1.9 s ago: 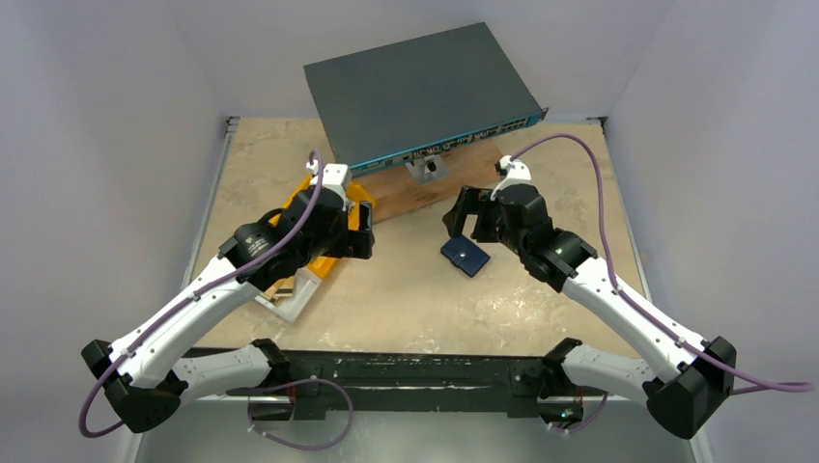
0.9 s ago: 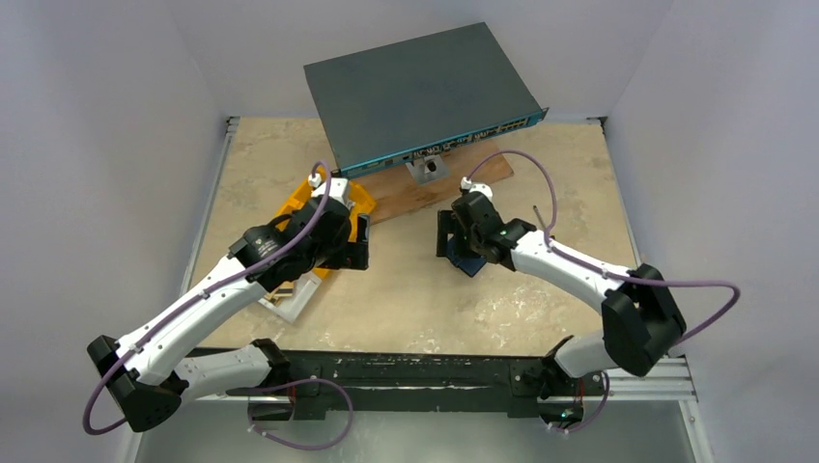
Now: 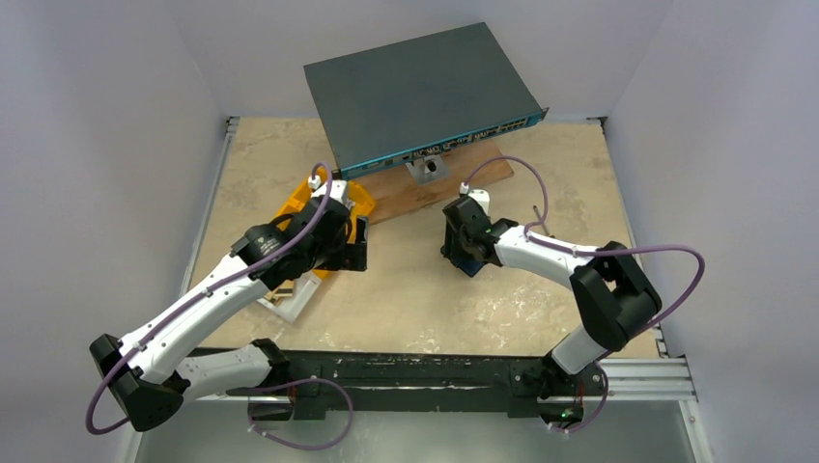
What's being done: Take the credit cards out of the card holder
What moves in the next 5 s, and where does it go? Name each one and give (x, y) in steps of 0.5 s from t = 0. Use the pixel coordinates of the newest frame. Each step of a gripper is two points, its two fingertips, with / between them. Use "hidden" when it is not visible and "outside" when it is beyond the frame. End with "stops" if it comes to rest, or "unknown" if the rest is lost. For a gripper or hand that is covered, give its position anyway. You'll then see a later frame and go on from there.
dark blue card holder: (465, 256) (459, 258) (444, 266) (416, 289) (412, 293) (412, 293) (412, 293) (412, 293) (412, 293) (412, 294) (415, 302)
robot's left gripper: (323, 254)/(364, 256) (326, 256)/(368, 259) (342, 263)/(377, 265) (389, 281)/(392, 281) (401, 294)/(401, 294) (400, 294)/(401, 294) (400, 293)/(401, 293) (403, 290)/(410, 289) (409, 293)/(421, 294) (409, 299)/(412, 300) (416, 272)/(416, 272)
robot's right gripper: (451, 249)/(470, 250) (459, 250)/(465, 250) (441, 263)/(443, 263) (414, 283)/(415, 283) (410, 288)/(412, 288) (410, 289)/(411, 288) (414, 308)/(415, 308) (421, 291)/(436, 288) (441, 281)/(457, 281) stops

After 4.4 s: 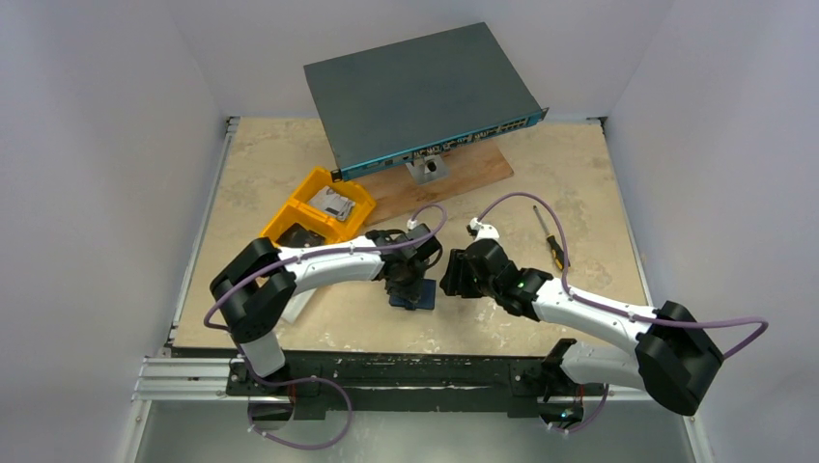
dark blue card holder: (412, 293) (415, 301) (418, 309) (421, 317) (422, 302) (425, 290) stops
robot's left gripper: (408, 299)/(414, 300) (414, 277)/(415, 278) (431, 280)/(432, 280) (401, 317)/(401, 318) (371, 295)/(372, 295) (398, 289)/(399, 289) (391, 281)/(392, 281) (390, 280)/(391, 281) (392, 281)/(393, 282) (389, 269)/(396, 270) (383, 269)/(390, 271)
robot's right gripper: (441, 283)/(458, 283) (442, 283)/(457, 283) (451, 280)/(468, 283) (459, 280)/(476, 284) (443, 287)/(460, 289) (443, 287)/(458, 288) (443, 268)/(457, 271) (437, 272)/(447, 273) (423, 274)/(432, 275) (413, 277)/(422, 278) (396, 279)/(409, 281)

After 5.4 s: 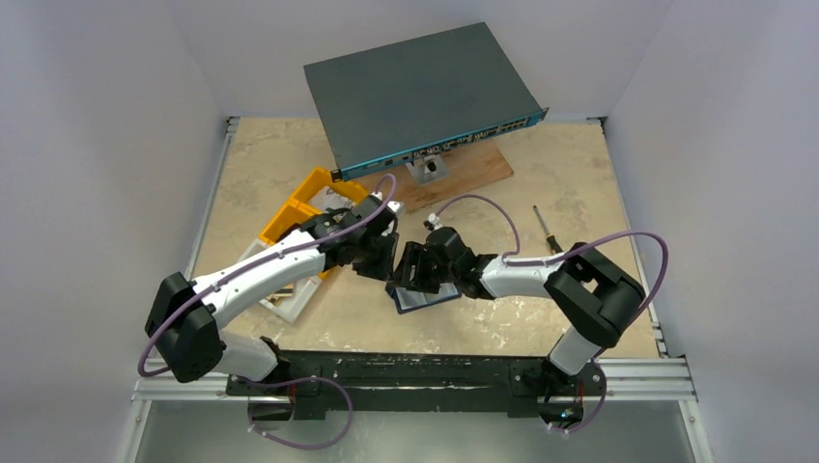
robot's left gripper: (386, 277)/(392, 278) (399, 291)/(402, 291) (399, 279)/(402, 279) (405, 259)/(407, 258) (409, 272)/(410, 272) (403, 282)/(403, 282) (403, 283)/(403, 283) (403, 282)/(403, 282) (418, 266)/(419, 266) (406, 280)/(406, 280) (406, 280)/(406, 280)
robot's right gripper: (388, 282)/(406, 286) (392, 271)/(413, 277) (399, 271)/(414, 277) (407, 287)/(408, 288) (408, 284)/(417, 285) (437, 280)/(443, 281) (436, 285)/(441, 286) (419, 293)/(423, 293) (415, 293)/(419, 293) (414, 287)/(429, 288) (429, 276)/(446, 278)

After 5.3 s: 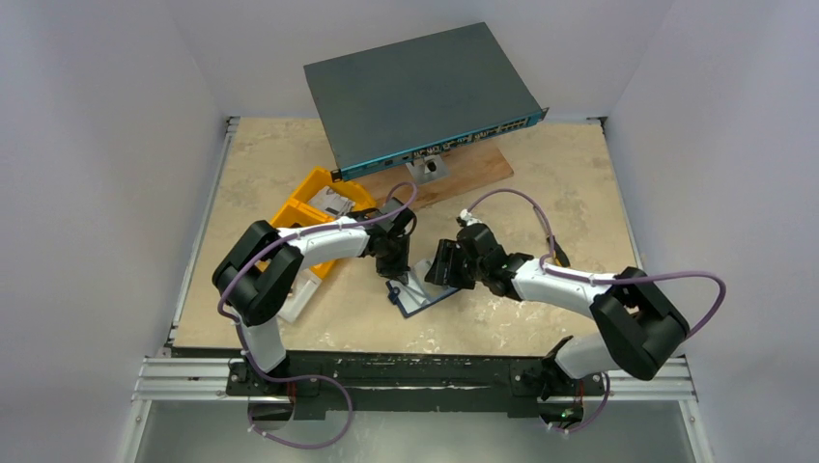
robot's left gripper: (406, 281)/(407, 281) (407, 281)/(407, 281) (402, 273)/(404, 273) (393, 274)/(398, 274) (402, 276)/(407, 276) (391, 283)/(392, 283) (389, 286)/(389, 286) (389, 277)/(393, 277) (401, 283)/(402, 283) stops
robot's right gripper: (426, 278)/(443, 280) (416, 285)/(432, 287) (410, 290)/(424, 293) (397, 295)/(413, 297) (397, 296)/(412, 297) (397, 294)/(412, 295) (390, 288)/(404, 290) (384, 291)/(398, 294) (384, 294)/(398, 296) (398, 276)/(414, 276) (432, 281)/(440, 280)

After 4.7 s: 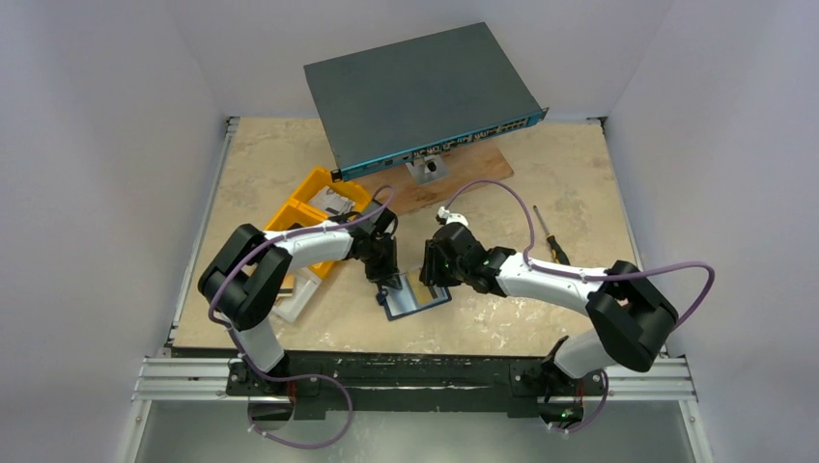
robot's left gripper: (401, 287)/(401, 287) (406, 290)/(408, 289) (408, 293)/(411, 292) (414, 292)/(417, 290) (420, 288)/(423, 287) (416, 291)/(418, 290) (408, 292)/(410, 291) (406, 292)/(408, 292) (407, 294)/(410, 293) stops
robot's right gripper: (421, 277)/(433, 276) (431, 283)/(436, 283) (431, 284)/(434, 284) (433, 288)/(435, 288) (435, 293)/(439, 293) (430, 292)/(437, 291) (429, 289)/(432, 289) (427, 288)/(429, 288) stops

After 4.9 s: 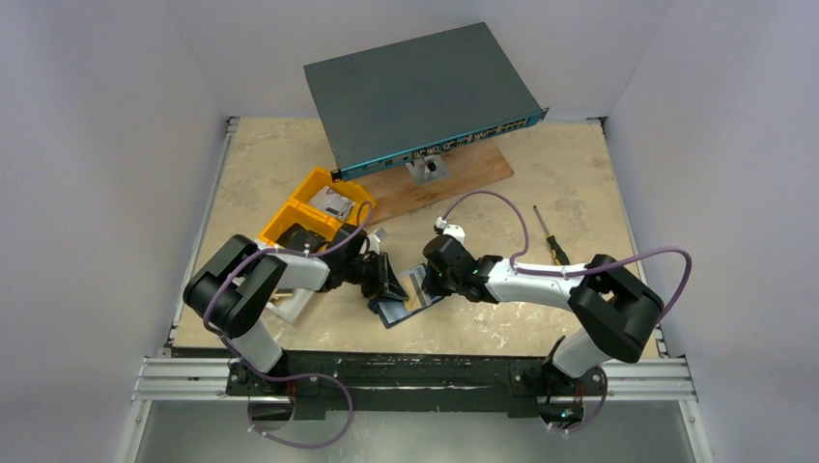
gold credit card: (412, 293) (407, 294) (401, 297) (395, 298) (385, 294) (381, 288) (378, 282) (370, 275) hidden (278, 283) (276, 287)
robot's left gripper: (405, 299)/(407, 298) (401, 301)/(401, 300) (392, 304)/(393, 304) (386, 303)/(387, 303) (377, 304)/(378, 304) (378, 293)/(378, 293) (376, 288)/(376, 288) (368, 282)/(369, 282) (318, 278)/(319, 278) (275, 280)/(275, 280) (263, 281)/(282, 269)
robot's right gripper: (425, 287)/(426, 287) (422, 287)/(423, 287) (426, 289)/(427, 289) (436, 294)/(437, 294) (439, 289)/(443, 290) (425, 280)/(435, 280) (415, 282)/(426, 281) (412, 282)/(422, 282) stops

